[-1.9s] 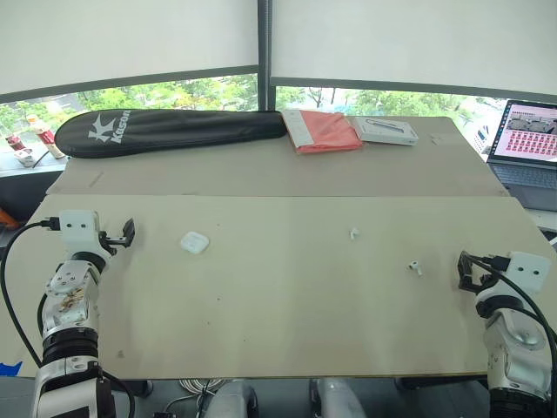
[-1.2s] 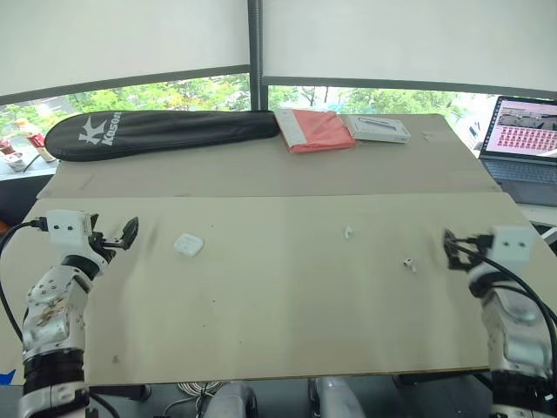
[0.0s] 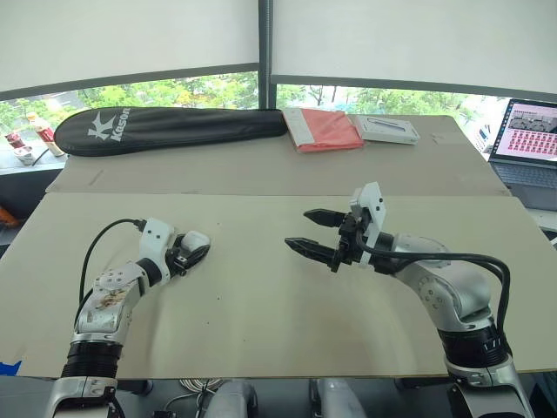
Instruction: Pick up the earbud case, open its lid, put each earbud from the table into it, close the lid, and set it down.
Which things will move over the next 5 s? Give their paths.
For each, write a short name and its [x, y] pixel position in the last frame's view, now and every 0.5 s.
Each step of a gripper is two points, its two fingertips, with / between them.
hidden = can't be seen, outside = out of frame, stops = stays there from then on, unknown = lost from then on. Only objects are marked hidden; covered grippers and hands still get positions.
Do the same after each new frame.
white earbud case: [195, 242] [231, 195] [266, 206] [281, 210] [288, 208] [291, 208] [284, 213] [278, 214] [276, 210] [272, 203] [262, 199]
left gripper: [185, 234]/[210, 246] [227, 179]/[245, 207] [269, 188]/[274, 222] [287, 193]/[286, 228] [284, 190]/[285, 229] [272, 194]/[275, 223] [266, 201]/[268, 222] [269, 204]/[269, 221] [271, 204]/[271, 217] [266, 198]/[269, 210] [259, 201]/[262, 209]
right gripper: [285, 240]/[303, 213] [287, 226]/[305, 208] [267, 227]/[286, 207] [263, 223]/[278, 209] [273, 216]/[283, 208] [278, 216]/[289, 206] [273, 222]/[286, 207] [269, 222]/[281, 206] [269, 221]/[279, 202] [271, 225]/[283, 192] [274, 205]/[299, 183]

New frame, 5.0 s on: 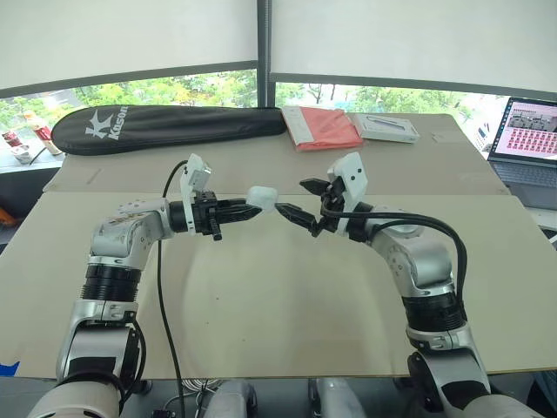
white earbud case: [262, 199] [265, 206] [266, 205] [266, 207] [267, 210] [263, 199] [258, 183] [248, 169] [245, 167] [240, 169] [232, 175]
left gripper: [259, 201]/[262, 209] [262, 208]/[265, 217] [263, 207]/[266, 216] [263, 209]/[266, 218] [264, 213]/[266, 221] [260, 203]/[264, 211] [255, 190]/[261, 197] [246, 178]/[254, 184] [242, 177]/[251, 182] [236, 178]/[246, 183] [229, 184]/[239, 189]
right gripper: [274, 205]/[299, 183] [272, 184]/[298, 166] [270, 208]/[292, 186] [277, 187]/[302, 172] [273, 210]/[296, 190] [290, 220]/[314, 203] [313, 223]/[338, 213] [330, 228]/[353, 223] [337, 230]/[352, 225] [360, 243]/[369, 236] [409, 273]/[413, 261]

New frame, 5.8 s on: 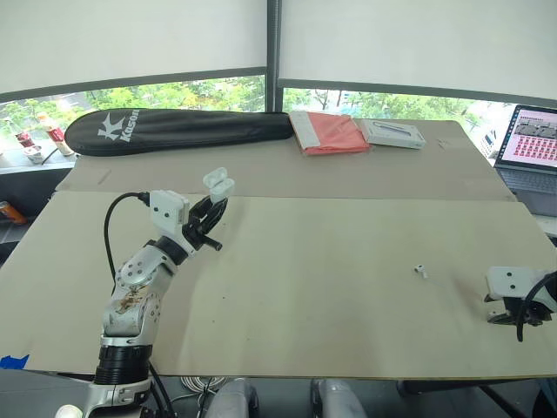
white earbud case: [219, 185] [219, 185] [224, 184] [236, 182] [267, 164] [271, 162] [271, 162] [270, 163] [266, 167] stops
white earbud: [493, 313] [494, 315] [454, 281] [352, 195] [275, 142] hidden hidden [267, 165] [264, 170] stops
left gripper: [218, 194]/[228, 199] [218, 194]/[228, 199] [222, 193]/[233, 198] [234, 190]/[244, 196] [266, 173]/[275, 179] [270, 172]/[279, 178] [269, 172]/[278, 178] [268, 172]/[277, 178] [264, 177]/[273, 182] stops
right gripper: [487, 321]/[485, 300] [490, 321]/[487, 304] [451, 285]/[450, 273] [349, 194]/[352, 188] [272, 135]/[279, 131] [266, 148]/[274, 144] [277, 147]/[287, 143] [292, 141]/[305, 138] [352, 189]/[369, 183] [396, 247]/[414, 242] [405, 264]/[419, 259]

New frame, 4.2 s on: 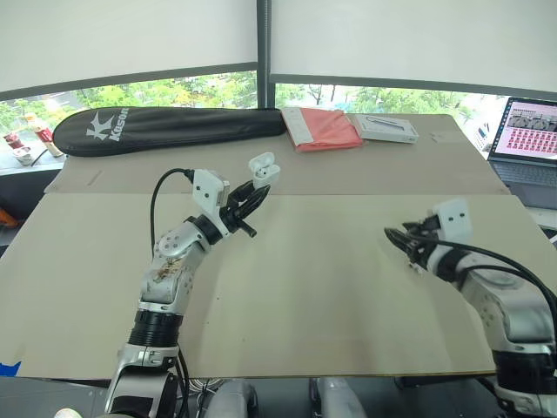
white earbud case: [265, 170] [266, 168] [266, 168] [265, 168] [261, 172] [254, 176] [252, 175] [252, 177] [255, 178] stops
white earbud: [262, 172] [264, 171] [263, 170] [263, 170] [259, 174] [252, 179] [249, 179] [250, 180] [252, 181] stops
white earbud: [416, 267] hidden hidden hidden hidden [450, 296] [477, 297] [482, 299] [486, 305] stops
left gripper: [262, 179]/[271, 185] [264, 177]/[272, 183] [262, 177]/[271, 183] [262, 177]/[271, 183] [258, 181]/[267, 187] [252, 186]/[260, 192] [249, 185]/[258, 191] [250, 186]/[259, 192] [252, 187]/[261, 193] stops
right gripper: [385, 229]/[402, 224] [404, 259]/[422, 254] [406, 266]/[418, 262] [395, 266]/[403, 262] [404, 278]/[408, 271] [446, 304]/[447, 290] [472, 314]/[473, 290] [478, 318]/[477, 292] [483, 327]/[480, 299] [485, 325]/[482, 297] [487, 323]/[483, 296]

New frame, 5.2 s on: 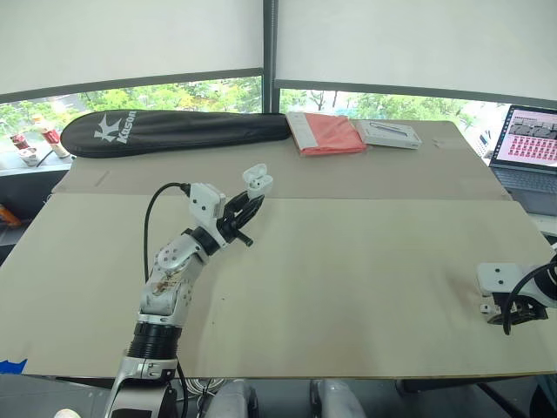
white earbud case: [258, 180] [258, 182] [257, 182] [263, 182] [269, 183] [275, 183] [284, 182] [286, 184] [288, 188] [301, 210] [305, 220]
white earbud: [255, 184] [255, 185] [254, 185] [260, 185] [265, 185] [271, 185] [278, 183] [281, 185] [282, 189] [292, 201] hidden
white earbud: [486, 309] [486, 307] [483, 306] [422, 257] [360, 208] [298, 159] [293, 173] [292, 182] [294, 189] [305, 200] hidden
left gripper: [256, 190]/[265, 195] [256, 191]/[265, 197] [255, 191]/[264, 197] [261, 191]/[269, 197] [267, 191]/[275, 198] [273, 192]/[280, 199] [281, 191]/[288, 198] [284, 192]/[291, 199] [285, 197]/[292, 204] [297, 215]/[301, 225] [300, 223]/[305, 234]
right gripper: [487, 322]/[483, 295] [485, 318]/[481, 300] [480, 316]/[477, 297] [419, 261]/[419, 247] [357, 206]/[361, 197] [295, 152]/[303, 147] [290, 165]/[298, 161] [291, 177]/[301, 170] [304, 182]/[319, 173] [318, 191]/[327, 188] [306, 191]/[315, 187]

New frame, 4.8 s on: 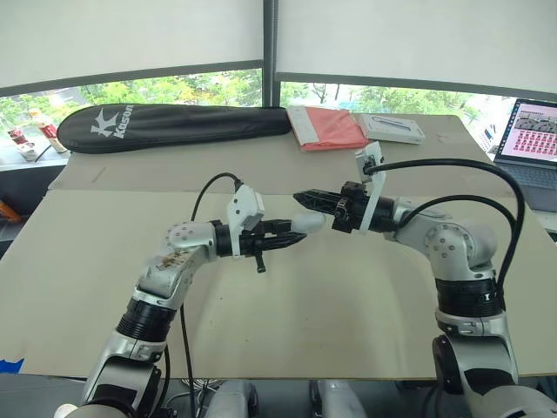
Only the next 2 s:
white earbud case: [308, 223] [299, 217] [291, 244] [286, 258] [286, 255]
left gripper: [303, 224]/[307, 235] [296, 222]/[301, 232] [293, 247]/[297, 254] [255, 250]/[266, 257] [200, 231]/[222, 241]
right gripper: [293, 195]/[303, 192] [324, 185]/[332, 181] [323, 229]/[336, 207] [328, 255]/[343, 223] [336, 255]/[350, 224]

